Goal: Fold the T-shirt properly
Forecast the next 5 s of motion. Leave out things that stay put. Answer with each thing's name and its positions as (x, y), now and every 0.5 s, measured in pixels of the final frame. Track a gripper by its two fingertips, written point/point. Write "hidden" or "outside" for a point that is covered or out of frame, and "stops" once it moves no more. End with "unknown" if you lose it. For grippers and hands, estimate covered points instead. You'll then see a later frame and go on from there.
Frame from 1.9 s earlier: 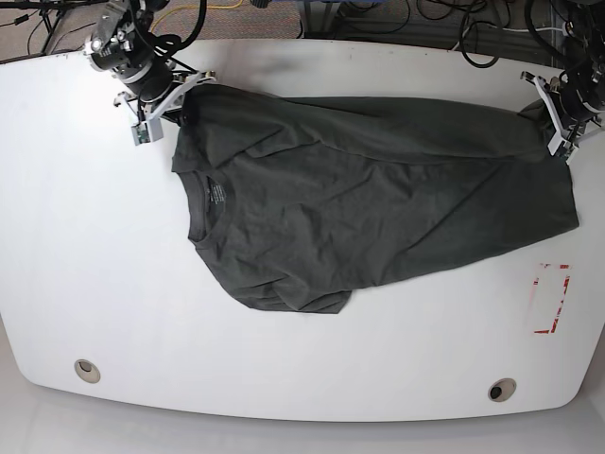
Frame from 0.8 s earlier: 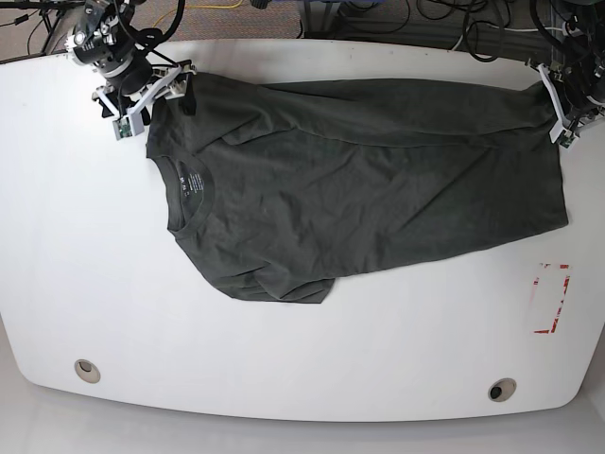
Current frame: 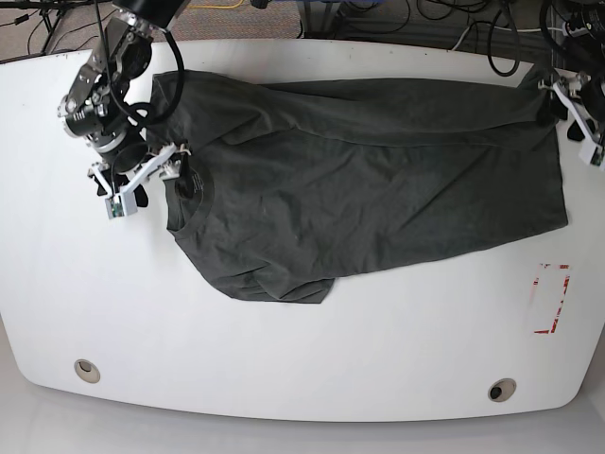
dark grey T-shirt: (344, 178) (344, 178) (344, 178) (344, 178) (345, 178) (345, 178) (346, 178) (346, 178) (345, 183) (348, 201) (354, 322)
robot's left gripper: (568, 151)/(541, 140) outside/(596, 198) outside/(593, 215) outside/(594, 217) (597, 210)/(575, 216) (580, 214)/(553, 223) (570, 219)/(546, 227) (544, 227)/(542, 228) (552, 238)/(550, 238) (566, 281)/(564, 282) outside
robot's right gripper: (185, 204)/(147, 209) (178, 261)/(147, 258) (187, 261)/(161, 253) (231, 260)/(204, 255) (233, 249)/(232, 249) (231, 250)/(231, 250) (228, 257)/(227, 256) (227, 258)/(226, 258) (215, 267)/(214, 267) (184, 289)/(183, 289) (146, 401)/(145, 402)

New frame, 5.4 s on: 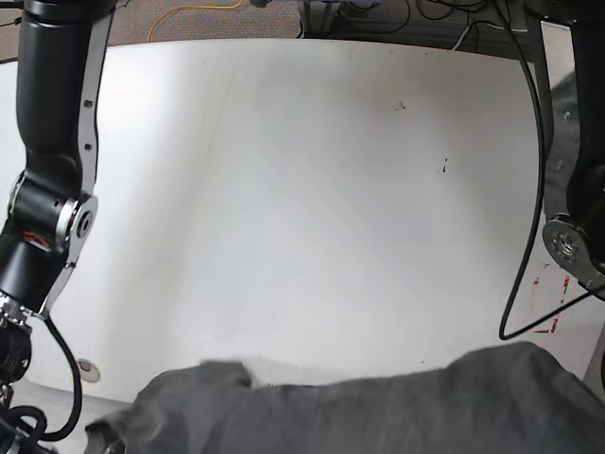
dark grey T-shirt: (359, 420) (369, 401) (309, 329) (251, 285) (219, 270) (213, 267) (213, 267) (213, 267) (213, 267) (239, 259) (279, 250)
robot's left gripper: outside outside outside (589, 213)/(588, 213) (549, 207)/(547, 206) (452, 243)/(422, 229) (386, 258)/(358, 241) (356, 247)/(331, 233) (335, 242)/(331, 240) (371, 237)/(370, 236) (453, 229)/(452, 229)
robot's right gripper: outside outside (98, 299)/(97, 299) (121, 204)/(120, 204) (127, 189)/(126, 189) (132, 196)/(131, 196) (139, 196)/(138, 196) (138, 200)/(137, 200) (138, 200)/(137, 201) (137, 206)/(136, 206) (144, 211)/(143, 211)

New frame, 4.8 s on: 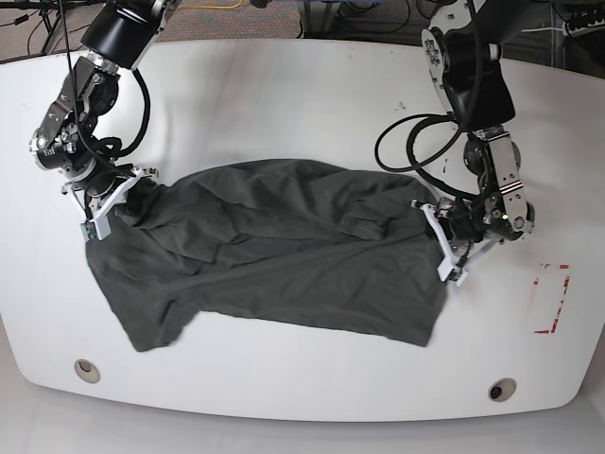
dark grey T-shirt: (268, 251) (295, 249) (335, 236) (340, 248) (360, 292) (356, 378) (332, 418) (325, 377) (304, 295) (274, 285) (274, 284)
robot's left gripper: (431, 235)/(430, 234) (469, 225)/(468, 225) (527, 214)/(526, 214) (549, 233)/(548, 233) (584, 333)/(583, 333) outside outside (598, 381)/(596, 381) (563, 262)/(562, 262) (554, 204)/(553, 204) (510, 252)/(494, 248)
robot's right gripper: (139, 212)/(138, 212) (146, 209)/(146, 209) (149, 208)/(149, 208) (153, 227)/(152, 227) (134, 326)/(133, 326) outside outside (97, 414)/(96, 415) (138, 250)/(138, 250) (156, 188)/(155, 188) (160, 189)/(159, 189)

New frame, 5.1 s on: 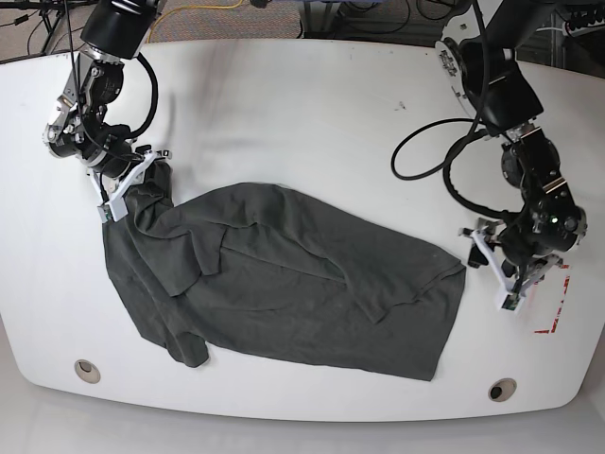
dark grey T-shirt: (274, 284) (274, 284) (274, 284) (274, 284) (274, 284) (274, 284) (283, 276) (300, 265) (317, 254) (334, 243) (337, 241)
robot's left gripper: (499, 271)/(474, 264) (452, 306)/(417, 293) (458, 286)/(427, 277) (487, 285)/(456, 276) (483, 280)/(454, 278) (449, 278)/(426, 277) (449, 261)/(448, 260) (513, 210)/(512, 210) (540, 205)/(518, 201) (532, 253)/(503, 246) (476, 276)/(450, 271)
robot's right gripper: (161, 192)/(161, 192) (161, 200)/(161, 200) (160, 203)/(159, 203) (161, 203)/(160, 203) (163, 203)/(162, 203) (166, 202)/(165, 203) (166, 203)/(165, 203) (167, 202)/(166, 202) (167, 202)/(166, 202) (172, 203)/(172, 203) (172, 204)/(171, 204)

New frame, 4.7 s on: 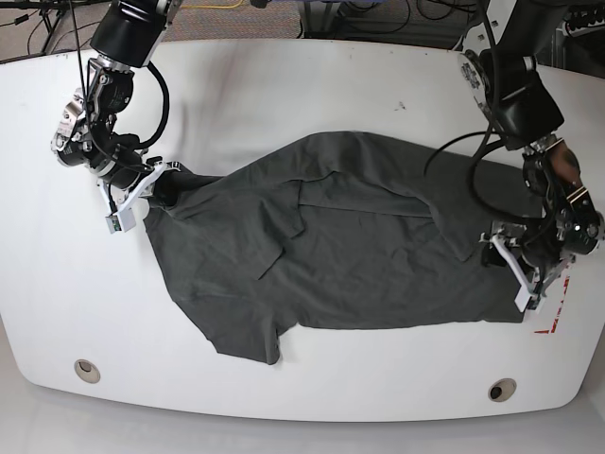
dark grey T-shirt: (337, 241) (337, 241) (337, 241) (337, 241) (337, 241) (338, 241) (339, 242) (339, 242) (343, 242) (353, 244) (357, 238)
robot's left gripper: (514, 270)/(485, 264) (459, 277)/(433, 272) (454, 269)/(430, 265) (476, 265)/(452, 261) (472, 259)/(453, 256) (469, 260)/(467, 260) (482, 267)/(479, 266) (495, 257)/(492, 256) (517, 235)/(515, 234) (549, 180)/(546, 179) (558, 141)/(556, 140)

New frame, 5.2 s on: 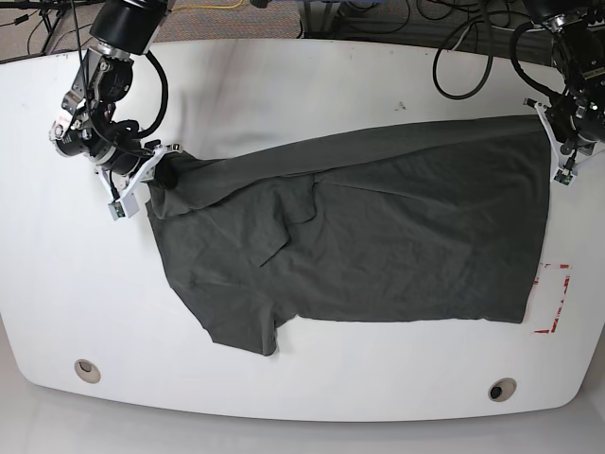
dark grey T-shirt: (357, 233) (347, 233) (338, 234) (330, 234) (326, 233) (325, 231) (325, 231) (325, 231) (325, 231) (323, 231) (318, 229)
robot's left gripper: (560, 141)/(558, 140) (561, 179)/(559, 178) (550, 217)/(548, 216) (534, 212)/(532, 211) (530, 212)/(528, 210) (546, 236)/(521, 224) (560, 239)/(533, 225) (551, 180)/(524, 168) (534, 162)/(509, 152) (530, 178)/(505, 169) (537, 177)/(512, 168)
robot's right gripper: (171, 186)/(170, 186) (162, 176)/(161, 177) (158, 177)/(157, 177) (157, 178)/(156, 179) (150, 179)/(149, 179) (167, 176)/(125, 185) (158, 196)/(109, 212) (147, 167)/(112, 176) (155, 154)/(124, 157) (147, 152)/(121, 159) (128, 147)/(106, 159)

